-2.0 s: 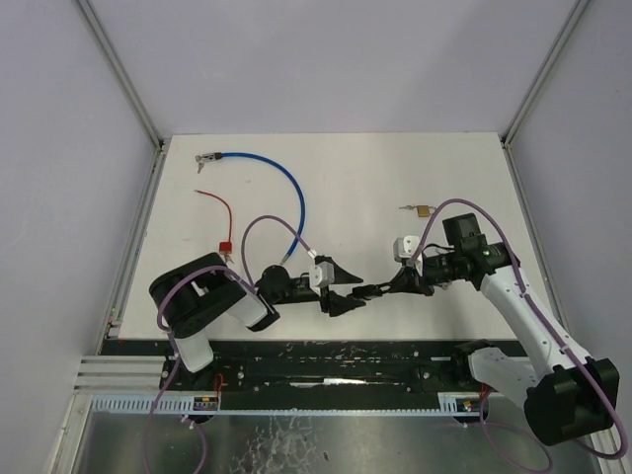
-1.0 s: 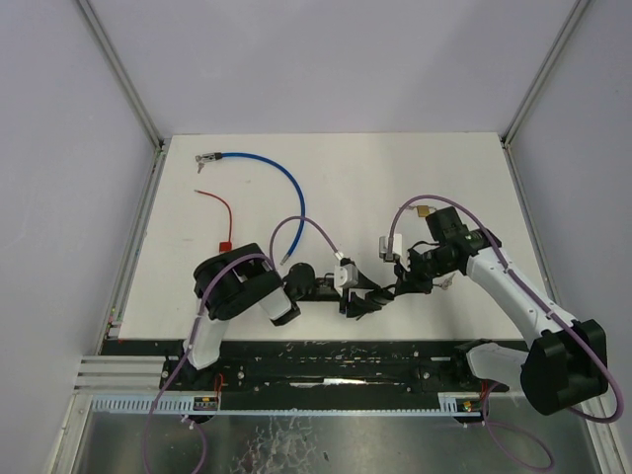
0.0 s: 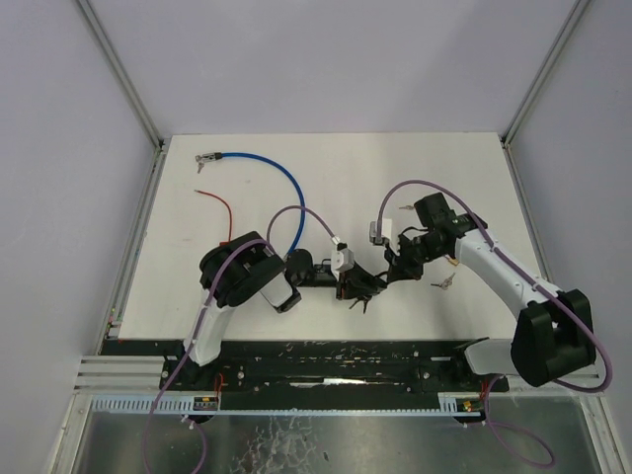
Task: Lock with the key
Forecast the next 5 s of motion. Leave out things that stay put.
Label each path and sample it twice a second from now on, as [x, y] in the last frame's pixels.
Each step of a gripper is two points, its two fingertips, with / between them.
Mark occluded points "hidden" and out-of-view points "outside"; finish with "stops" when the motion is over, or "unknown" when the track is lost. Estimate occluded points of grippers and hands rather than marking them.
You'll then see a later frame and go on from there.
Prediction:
black padlock: [375, 282] [377, 281] [382, 284] [383, 287] [381, 290] stops
robot's left gripper: [376, 278]/[377, 287] [380, 277]/[381, 286] [382, 278]/[383, 286] [384, 286]/[384, 294] [381, 284]/[381, 292] [378, 285]/[379, 293] [375, 287]/[376, 295] [375, 286]/[376, 294] [371, 272]/[375, 296] [378, 277]/[382, 303] [379, 282]/[382, 300]
robot's right gripper: [387, 278]/[387, 278] [384, 276]/[384, 276] [388, 278]/[388, 278] [390, 285]/[390, 285] [388, 285]/[387, 282] [393, 286]/[394, 272] [399, 302]/[398, 287] [393, 303]/[392, 297] [396, 291]/[396, 290] [401, 295]/[401, 293] [401, 295]/[401, 294]

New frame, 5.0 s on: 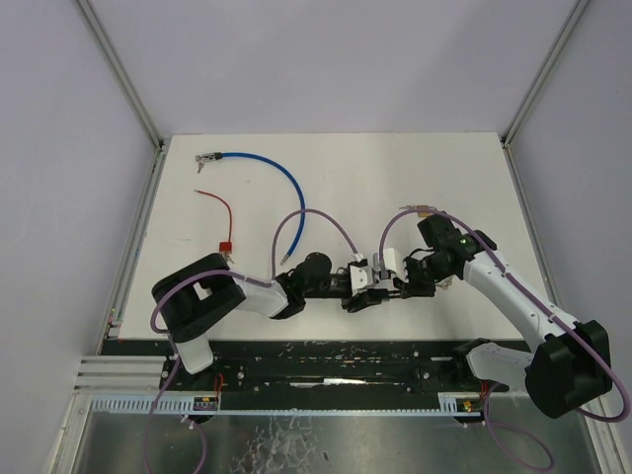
black padlock: [382, 294] [383, 295] [382, 294] [382, 292] [382, 293] [383, 297] [388, 291] [386, 292] [382, 289] [381, 284] [388, 275]
black-headed keys: hidden hidden hidden hidden hidden [364, 310] [367, 305] [368, 308] [369, 310] [369, 306] [378, 298]
robot's left gripper: [379, 282]/[381, 300] [382, 294]/[383, 303] [372, 298]/[374, 308] [374, 294]/[375, 304] [375, 293]/[376, 303] [364, 264]/[370, 295] [385, 280]/[387, 300] [391, 292]/[392, 297] [384, 287]/[385, 294] [382, 282]/[382, 289] [397, 264]/[398, 271]
robot's right gripper: [401, 295]/[401, 294] [402, 296]/[401, 295] [399, 297]/[398, 281] [397, 300]/[396, 282] [392, 292]/[391, 290] [399, 290]/[399, 290] [402, 287]/[402, 287] [399, 289]/[399, 289] [392, 288]/[392, 288] [388, 280]/[388, 280] [400, 263]/[400, 263]

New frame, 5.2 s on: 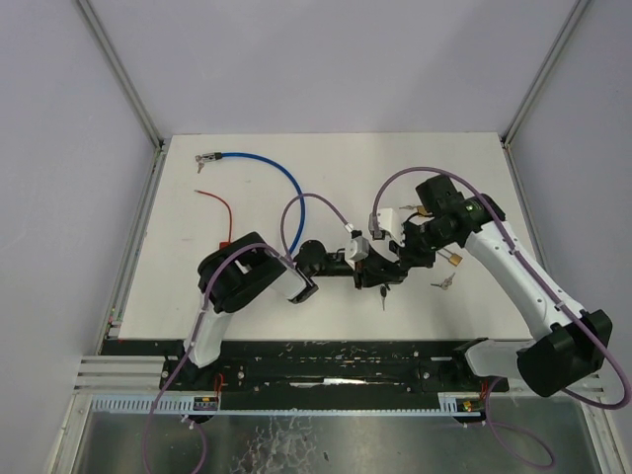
black padlock: [392, 271] [382, 274] [374, 277] [372, 279] [369, 282] [372, 281] [373, 280] [369, 281] [367, 281] [370, 281] [376, 282]
black-headed keys: [383, 293] [379, 295] [376, 297] [376, 297] [374, 297] [373, 297] [373, 297] [367, 297] [365, 297] [372, 296] [382, 299]
robot's left gripper: [398, 266]/[399, 273] [391, 263]/[391, 270] [377, 273]/[378, 279] [374, 276]/[375, 282] [374, 277]/[375, 284] [373, 277]/[374, 284] [373, 278]/[374, 285] [370, 277]/[371, 284] [369, 279]/[370, 286] [374, 276]/[375, 283] [389, 278]/[390, 284]
robot's right gripper: [401, 264]/[401, 264] [393, 261]/[393, 261] [380, 270]/[380, 270] [377, 274]/[377, 274] [370, 279]/[369, 272] [381, 275]/[380, 268] [381, 276]/[381, 276] [377, 278]/[377, 278] [377, 280]/[377, 280] [380, 276]/[380, 276] [383, 275]/[383, 275]

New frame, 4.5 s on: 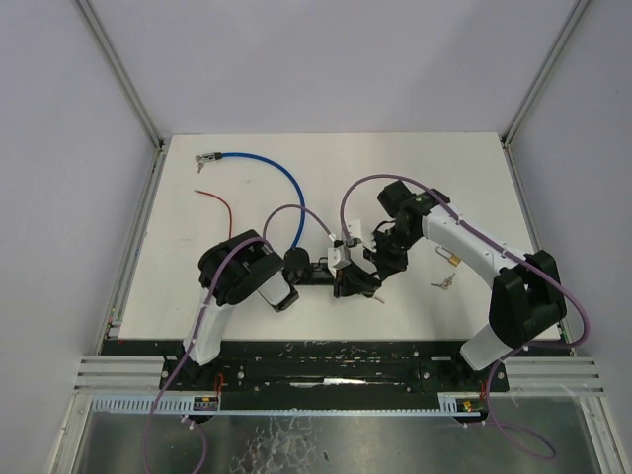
black padlock: [369, 280] [375, 282] [381, 283] [381, 283] [378, 283] [375, 283] [373, 282] [372, 282] [369, 285] [367, 289] [367, 293]
black-headed keys: [371, 295] [381, 299] [391, 303] [389, 305] [382, 305] [375, 306] [373, 306] [370, 305] [358, 305] [348, 305] [348, 308]
robot's left gripper: [373, 276]/[374, 283] [388, 278]/[389, 284] [386, 278]/[388, 285] [380, 277]/[381, 283] [376, 279]/[378, 286] [374, 279]/[375, 286] [373, 279]/[374, 285] [372, 278]/[373, 285] [370, 280]/[370, 288] [370, 281]/[371, 288] [369, 275]/[372, 293]
robot's right gripper: [379, 277]/[379, 277] [383, 275]/[383, 275] [380, 277]/[380, 277] [380, 276]/[380, 276] [386, 278]/[386, 278] [380, 279]/[380, 279] [381, 280]/[381, 280] [379, 279]/[379, 279] [387, 289]/[387, 289] stops

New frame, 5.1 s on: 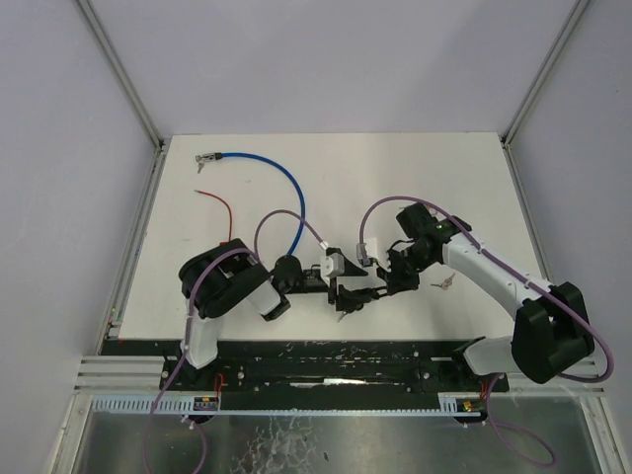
black padlock: [367, 294] [369, 294] [369, 293] [370, 294] [375, 295] [371, 295] [371, 295] [367, 292] [377, 292] stops
black-headed keys: [349, 308] [350, 308] [351, 308] [351, 309] [355, 312] [352, 311] [351, 311] [348, 308] [359, 308] stops
robot's left gripper: [367, 271]/[370, 294] [360, 277]/[366, 300] [368, 280]/[371, 294] [375, 291]/[375, 297] [378, 293]/[379, 300] [375, 291]/[375, 298] [373, 290]/[373, 297] [371, 287]/[372, 294] [384, 287]/[385, 294] stops

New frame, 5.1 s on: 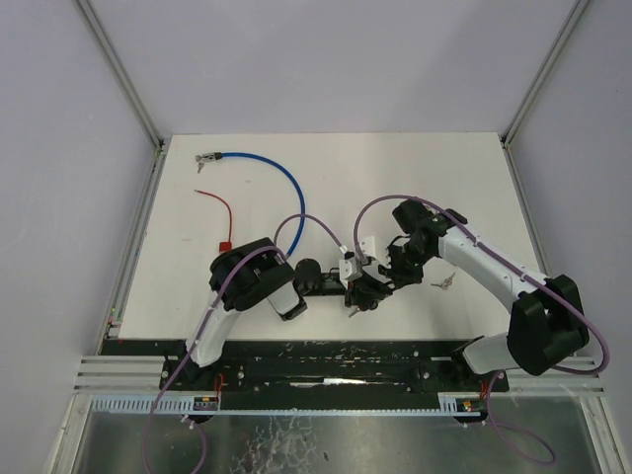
black padlock: [378, 289] [378, 289] [375, 290] [369, 289] [362, 287] [356, 282] [375, 260] [411, 217] [441, 209] [455, 206] [454, 211]
black-headed keys: [360, 307] [359, 305] [358, 304] [350, 303] [340, 301] [332, 297] [353, 272] [389, 221] [424, 208] [443, 204] [449, 209]
robot's left gripper: [383, 284]/[384, 291] [383, 284]/[383, 291] [380, 285]/[381, 292] [377, 285]/[377, 293] [371, 280]/[372, 287] [358, 266]/[368, 292] [326, 246]/[343, 270] [304, 239]/[324, 251] [295, 243]/[314, 246] [272, 230]/[299, 233] [270, 241]/[296, 243]
robot's right gripper: [395, 287]/[395, 287] [394, 286]/[394, 286] [391, 289]/[391, 289] [386, 290]/[386, 290] [378, 282]/[378, 282] [371, 278]/[371, 278] [386, 269]/[386, 269] [427, 220]/[427, 220] [461, 205]/[461, 205] [461, 208]/[461, 208] [451, 202]/[476, 211]

